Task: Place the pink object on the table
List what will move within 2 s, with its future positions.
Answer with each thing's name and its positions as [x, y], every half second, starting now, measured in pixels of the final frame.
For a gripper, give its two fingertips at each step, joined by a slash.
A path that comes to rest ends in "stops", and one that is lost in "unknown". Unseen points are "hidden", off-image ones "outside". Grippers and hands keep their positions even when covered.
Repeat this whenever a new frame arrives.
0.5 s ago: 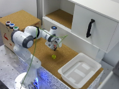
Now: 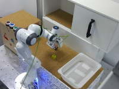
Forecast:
gripper: [57, 46]/[56, 45] [58, 46]/[54, 43] stops

